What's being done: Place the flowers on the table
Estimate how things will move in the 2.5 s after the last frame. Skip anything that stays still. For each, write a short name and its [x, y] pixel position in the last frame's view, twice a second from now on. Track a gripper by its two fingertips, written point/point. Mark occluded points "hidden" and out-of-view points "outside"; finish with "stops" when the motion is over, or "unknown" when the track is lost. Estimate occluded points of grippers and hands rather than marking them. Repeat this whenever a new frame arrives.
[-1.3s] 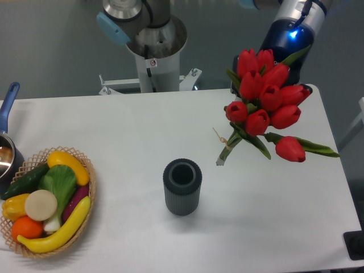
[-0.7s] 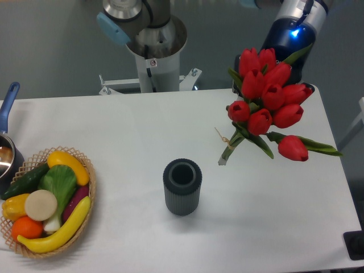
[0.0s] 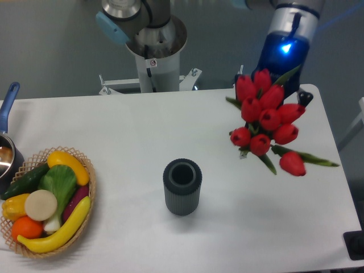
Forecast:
red tulip bouquet: [268, 119] [264, 134] [260, 149] [265, 162] [257, 179] [255, 183]
gripper: [269, 140]/[246, 133] [272, 145]/[252, 141] [276, 146]/[259, 140] [281, 154]/[266, 148] [272, 170]/[258, 162] [288, 170]/[259, 156]

